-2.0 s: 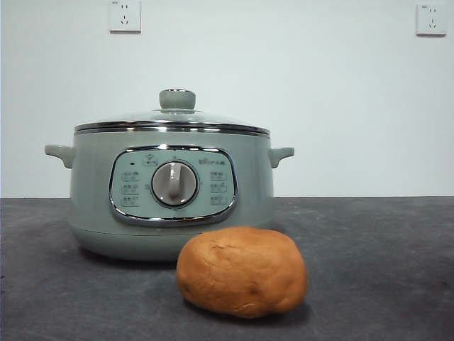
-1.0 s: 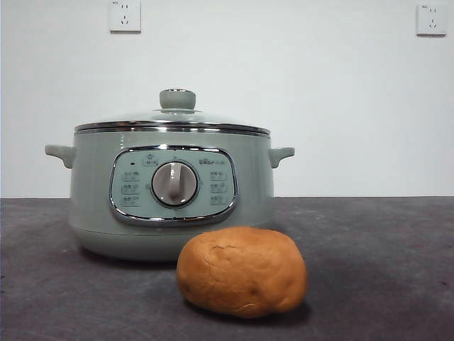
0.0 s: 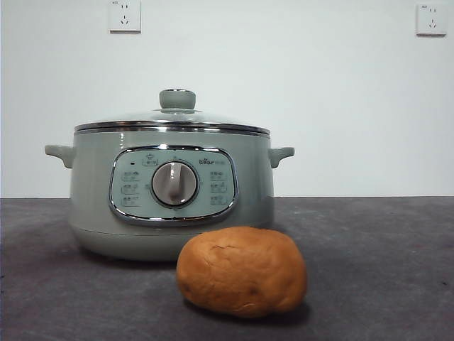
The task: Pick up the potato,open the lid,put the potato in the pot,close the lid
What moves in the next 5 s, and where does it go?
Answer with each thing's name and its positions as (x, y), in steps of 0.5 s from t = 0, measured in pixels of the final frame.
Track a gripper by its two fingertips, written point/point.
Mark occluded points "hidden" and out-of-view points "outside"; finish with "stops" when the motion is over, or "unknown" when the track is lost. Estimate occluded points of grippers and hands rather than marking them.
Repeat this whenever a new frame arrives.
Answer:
orange-brown potato: (242, 272) (242, 272) (242, 272) (242, 272) (301, 163) (372, 50) (375, 50) (353, 49) (261, 50) (203, 114) hidden
glass pot lid with green knob: (173, 117) (173, 117) (173, 117) (173, 117) (173, 117) (173, 117) (173, 117) (171, 114) (121, 94) (51, 92) (24, 92)
left gripper: outside (2, 105)/(53, 36) (5, 108)/(58, 39) (1, 113)/(51, 51) (52, 58)/(105, 10) (149, 84)/(201, 68) (158, 107)/(202, 99) (160, 100)/(191, 99) (111, 73)/(141, 73) (42, 71)/(73, 73) (15, 71)/(46, 73)
right gripper: outside (357, 102)/(431, 160) (236, 206)/(312, 214) (210, 297)/(288, 267) (279, 184)/(353, 165) (345, 53)/(424, 58) (346, 53)/(426, 59) (318, 54)/(395, 71) (230, 50)/(292, 69) (179, 116)/(226, 125) (148, 162)/(211, 168)

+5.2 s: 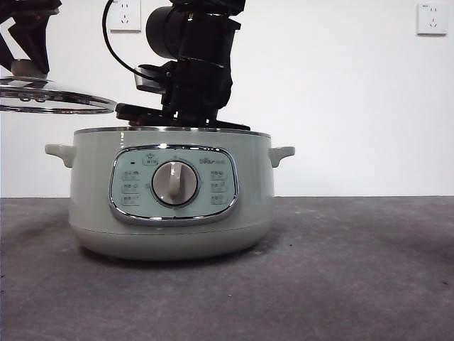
glass pot lid with green knob: (24, 92) (54, 93) (110, 96) (160, 106) (174, 115) stops
left gripper: (15, 71)/(46, 72) (44, 71)/(75, 71) (99, 73)/(131, 72) (149, 87)/(181, 86) (162, 102)/(194, 101) (159, 101)/(198, 95) outside outside outside outside outside

